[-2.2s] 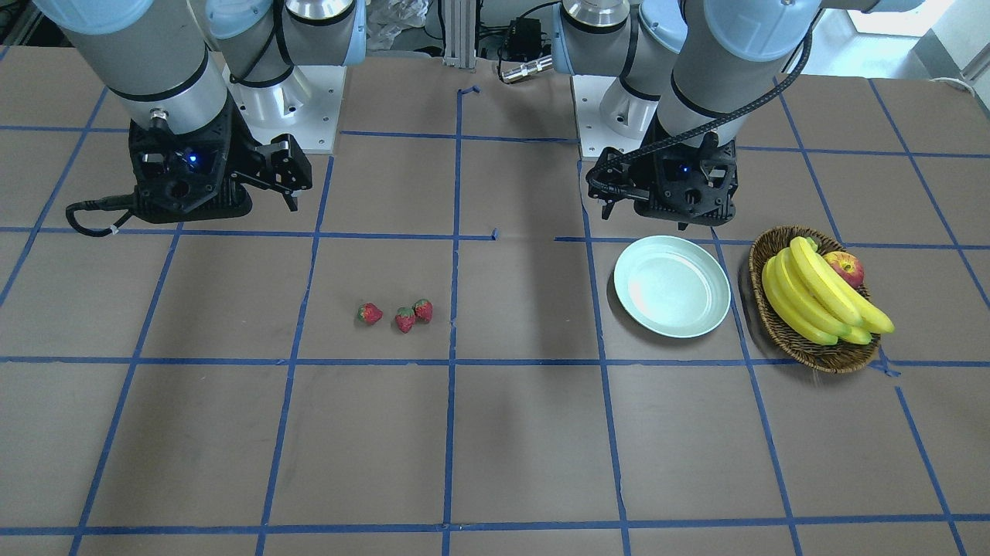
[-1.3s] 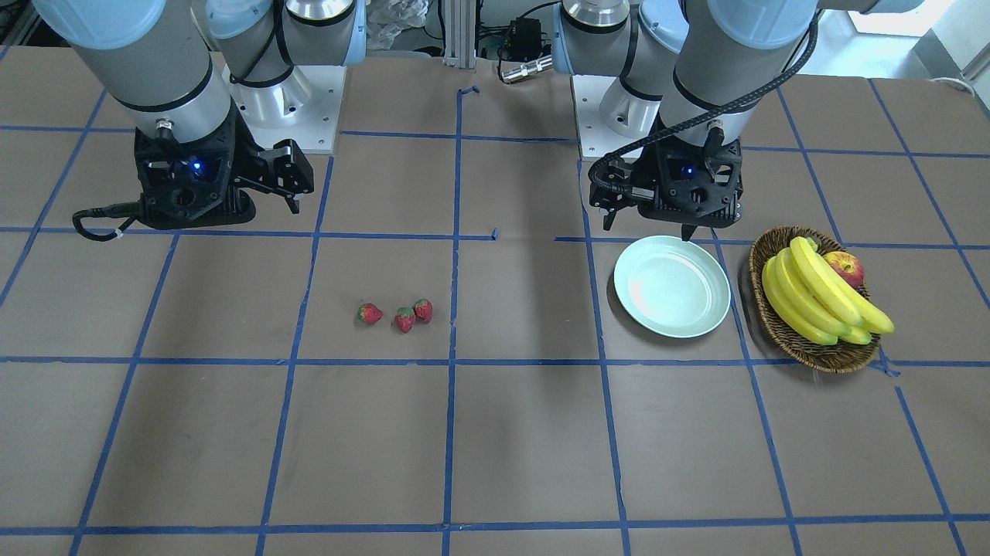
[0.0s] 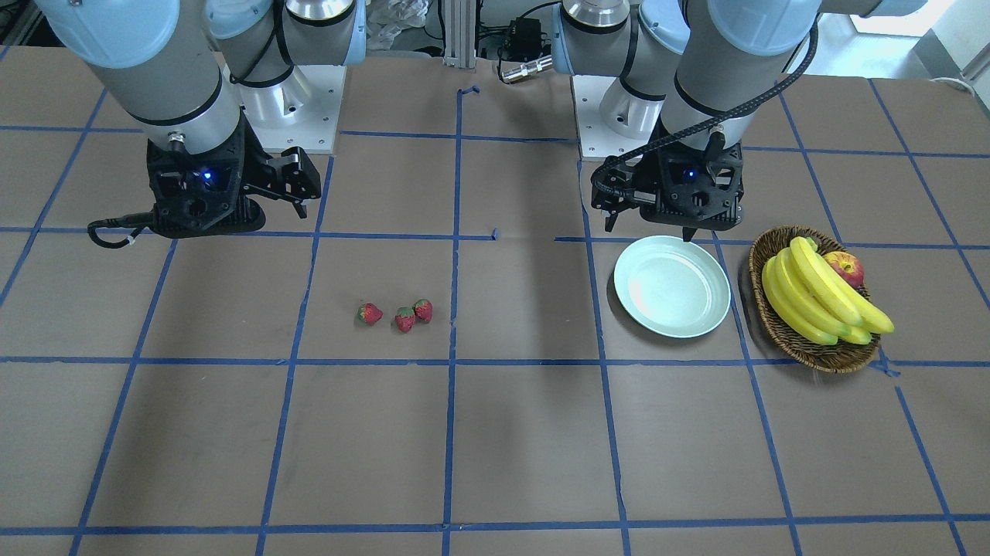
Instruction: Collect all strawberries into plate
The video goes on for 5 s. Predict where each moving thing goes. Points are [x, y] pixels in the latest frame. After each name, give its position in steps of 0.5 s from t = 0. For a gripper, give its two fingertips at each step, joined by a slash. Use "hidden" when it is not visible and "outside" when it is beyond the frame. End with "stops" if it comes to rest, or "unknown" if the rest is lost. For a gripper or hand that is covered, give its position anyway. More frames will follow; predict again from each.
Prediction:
red strawberry: [370, 314] [370, 314] [370, 314] [370, 314] [370, 314] hidden hidden hidden hidden [343, 318] hidden
robot's right gripper: [302, 214]/[224, 222] [313, 228]/[238, 238] [342, 263]/[275, 276] [360, 275]/[304, 298] [375, 280]/[327, 307] [380, 297]/[340, 324] [386, 302]/[347, 330] [388, 302]/[354, 327] [383, 308]/[367, 320] [349, 318]/[331, 330] [379, 316]/[359, 328]

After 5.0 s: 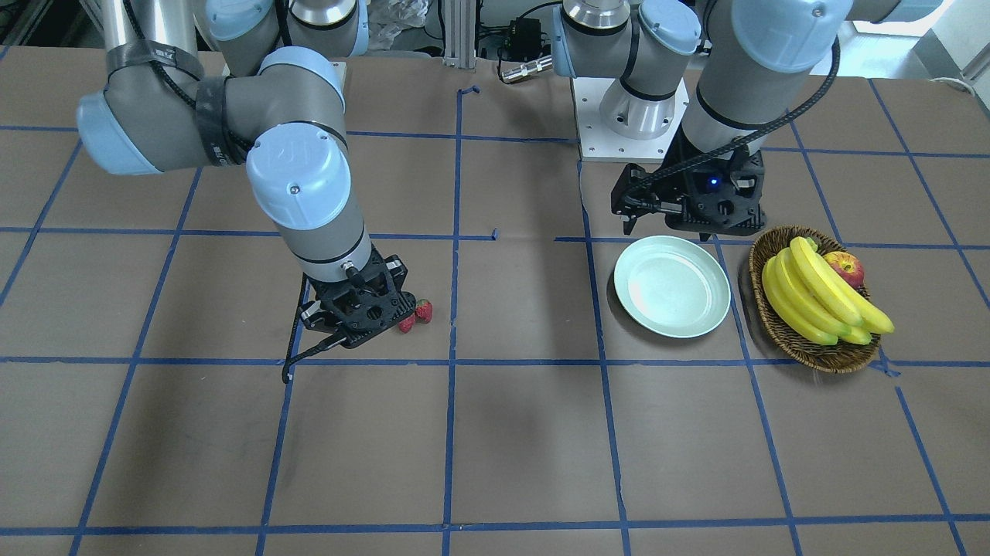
red strawberry: hidden hidden hidden [489, 289] hidden hidden hidden hidden hidden [507, 307] [507, 307]
robot's left gripper: [698, 235]/[630, 230] [756, 229]/[687, 229] [769, 224]/[700, 225] [766, 222]/[698, 223] [763, 221]/[696, 221] [762, 221]/[695, 221] [761, 221]/[694, 221] [763, 221]/[696, 221] [761, 222]/[694, 223] stops
robot's right gripper: [380, 315]/[360, 328] [455, 296]/[435, 307] [488, 290]/[469, 301] [505, 293]/[488, 304] [516, 298]/[500, 309] [520, 297]/[501, 309] [531, 283]/[486, 311] [475, 289]/[421, 314] [426, 311]/[366, 326] [422, 312]/[364, 307] [424, 316]/[372, 299]

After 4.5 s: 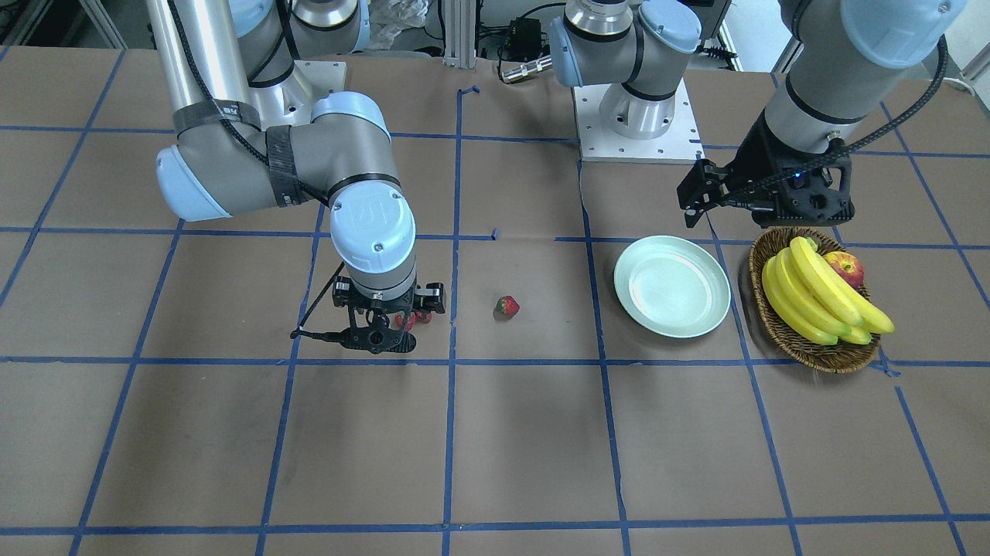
red strawberry: [404, 320] [404, 320] [404, 320] [404, 320] [404, 320] [404, 320] [404, 320] [404, 320] [416, 318] [428, 317] [459, 321]
robot's right gripper: [422, 312]/[364, 309] [424, 315]/[371, 298] [424, 329]/[375, 306] [425, 325]/[379, 302] [425, 327]/[383, 305] [420, 325]/[380, 303] [416, 323]/[383, 305] [408, 321]/[391, 312] [398, 327]/[381, 318] [415, 323]/[396, 315] [482, 317]/[461, 313]

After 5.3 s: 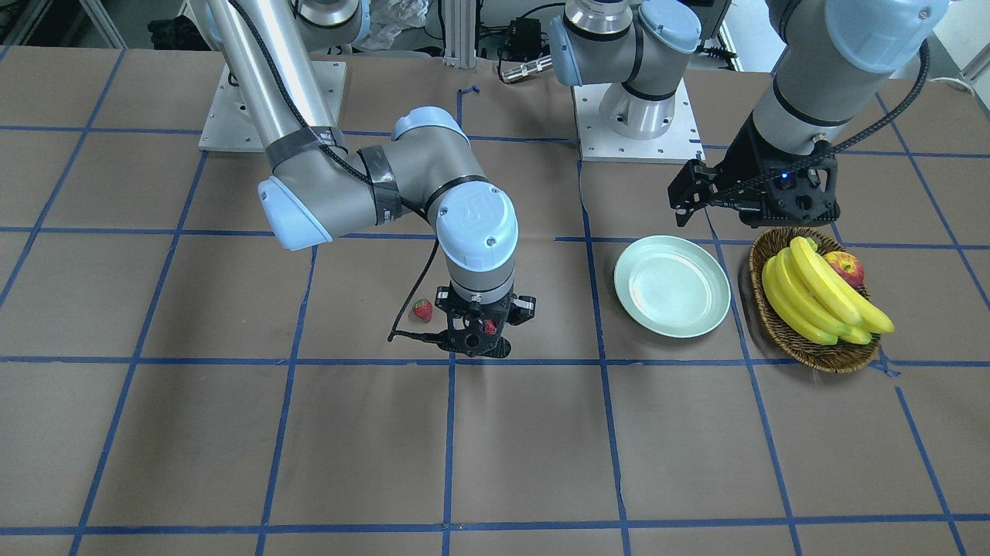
red strawberry: [422, 310] [422, 310] [422, 310] [422, 310] [422, 310] [422, 310] [422, 310] [423, 312] [424, 314] [425, 317] [446, 310]
robot's right gripper: [498, 322]/[478, 320] [501, 322]/[482, 321] [502, 318]/[470, 317] [506, 309]/[451, 307] [473, 287]/[418, 294] [440, 277]/[389, 293] [440, 285]/[392, 302] [438, 293]/[396, 310] [424, 300]/[409, 306] [424, 303]/[409, 309] [434, 306]/[419, 312]

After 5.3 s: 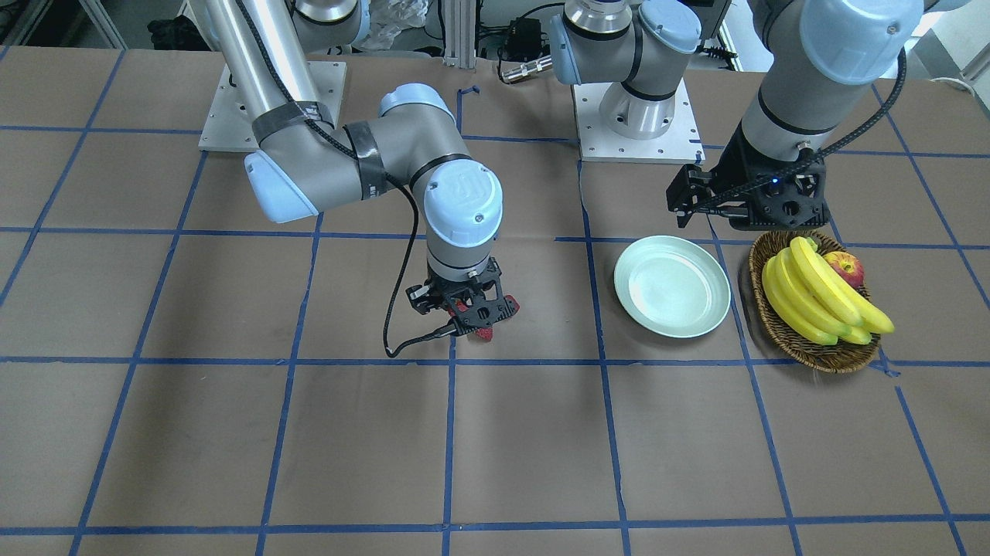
red strawberry: [461, 306] [495, 307] [528, 309] [541, 304] [540, 331] [538, 359] [537, 375] [537, 375] hidden hidden hidden
robot's left gripper: [750, 222]/[683, 223] [750, 222]/[683, 223] [757, 221]/[689, 222] [758, 220]/[690, 222] [757, 220]/[690, 221] [757, 220]/[689, 222] [750, 225]/[683, 229] [705, 237]/[638, 242] [657, 290]/[594, 298] [619, 332]/[566, 350] [591, 356]/[543, 378]
robot's right gripper: [459, 300]/[445, 306] [509, 296]/[495, 302] [527, 299]/[514, 304] [538, 292]/[526, 297] [541, 286]/[524, 294] [554, 268]/[513, 288] [512, 270]/[456, 289] [390, 253]/[320, 263] [321, 235]/[247, 244] stops

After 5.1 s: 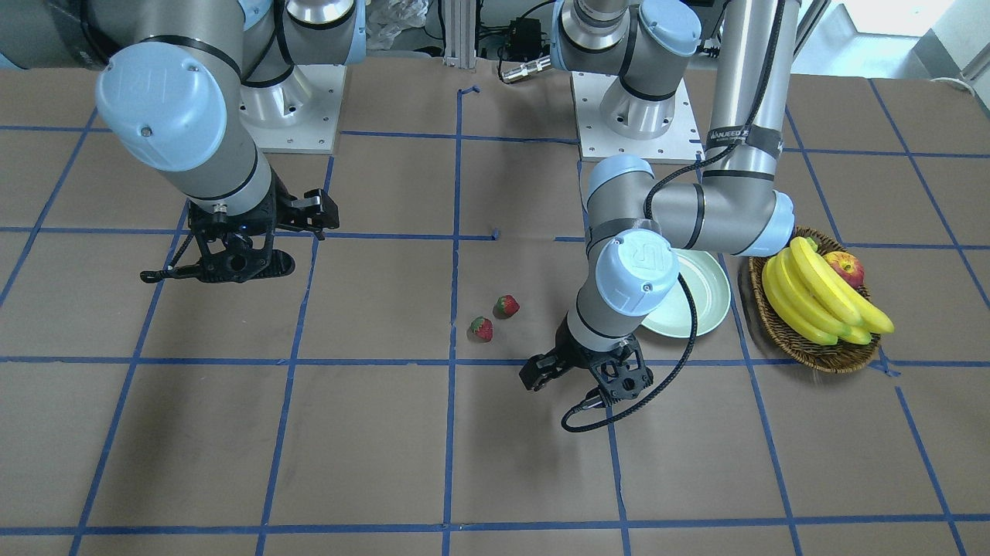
robot's left gripper: [584, 360]/[537, 383] [567, 363]/[523, 386] [559, 367]/[523, 384] [552, 371]/[535, 379] [610, 346]/[590, 351] [677, 317]/[657, 318] [702, 299]/[683, 298] [710, 298]/[672, 295] [683, 312]/[632, 313] [630, 313]/[580, 313] [622, 315]/[570, 315]

